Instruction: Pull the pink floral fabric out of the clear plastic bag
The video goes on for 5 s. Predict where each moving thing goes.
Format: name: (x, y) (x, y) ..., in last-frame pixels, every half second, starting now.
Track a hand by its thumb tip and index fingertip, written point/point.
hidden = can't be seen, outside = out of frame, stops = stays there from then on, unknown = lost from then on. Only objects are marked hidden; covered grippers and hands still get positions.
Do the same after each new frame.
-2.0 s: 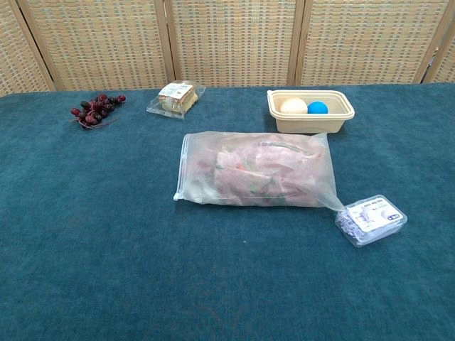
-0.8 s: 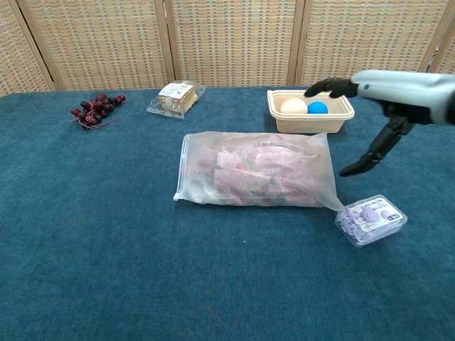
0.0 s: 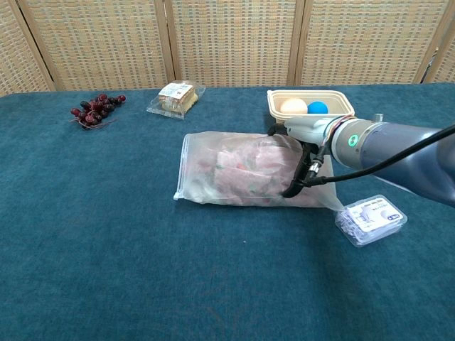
clear plastic bag: (256, 170) (255, 174) (240, 165) (201, 140) (182, 134) (179, 132) (176, 131) (171, 132) (166, 133) (170, 151) (173, 165)
pink floral fabric: (257, 170) (257, 175) (247, 166) (211, 143) (194, 137) (191, 135) (188, 135) (183, 135) (178, 136) (179, 155) (180, 168)
left robot hand: outside outside outside outside (63, 129)/(92, 84) (85, 133)/(116, 83) (94, 130)/(129, 90) (103, 127)/(136, 95) (99, 124)/(132, 93) (99, 125)/(130, 96) (111, 129)/(139, 101)
right robot hand: (283, 195)/(269, 134) (279, 198)/(269, 143) (264, 180)/(255, 138) (232, 162)/(221, 109) (216, 157)/(205, 101) (212, 155)/(204, 99) (208, 155)/(201, 99) (203, 157)/(197, 100) (200, 162)/(194, 101) (220, 184)/(201, 119) (286, 200)/(221, 136)

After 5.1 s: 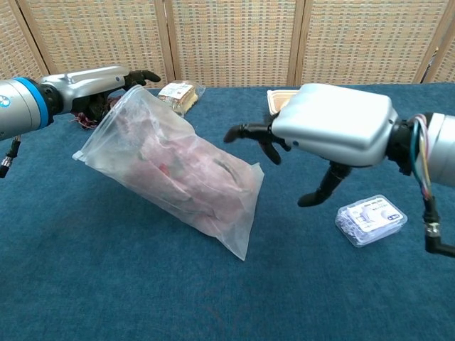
clear plastic bag: (174, 168) (174, 168) (173, 168) (172, 168) (171, 168) (173, 168) (178, 170) (183, 171) (189, 165) (220, 153) (268, 143)
pink floral fabric: (181, 170) (179, 169) (178, 169) (177, 168) (176, 168) (177, 168) (180, 169) (181, 170) (181, 163) (159, 142) (123, 137)
left robot hand: (114, 129)/(141, 102) (112, 127)/(140, 97) (110, 127)/(138, 96) (107, 128)/(136, 96) (105, 129)/(134, 97) (104, 131)/(134, 98) (104, 133)/(134, 98) (104, 134)/(132, 98) (95, 128)/(121, 94) (44, 103)/(60, 69) (0, 84)/(7, 50)
right robot hand: (299, 203)/(225, 140) (286, 243)/(206, 216) (259, 244)/(190, 226) (254, 243)/(193, 228) (247, 241)/(193, 227) (240, 239)/(198, 227) (240, 237)/(203, 223) (237, 234)/(207, 221) (245, 223)/(215, 213) (284, 194)/(254, 186) (340, 161)/(311, 152)

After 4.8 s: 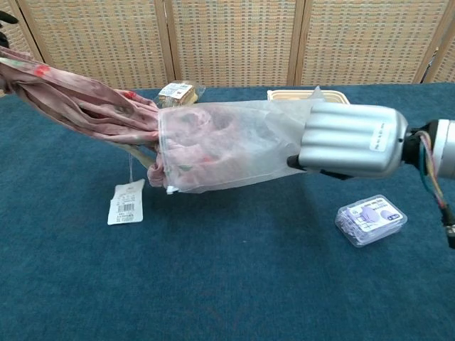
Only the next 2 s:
clear plastic bag: (245, 144) (302, 141) (333, 129) (306, 131) (296, 156)
pink floral fabric: (132, 126) (110, 153) (108, 155) (104, 163) (103, 164)
right robot hand: (319, 171)/(289, 163) (371, 146)/(344, 137) (400, 131)/(373, 122) (428, 168)/(355, 118) (454, 117)/(421, 67)

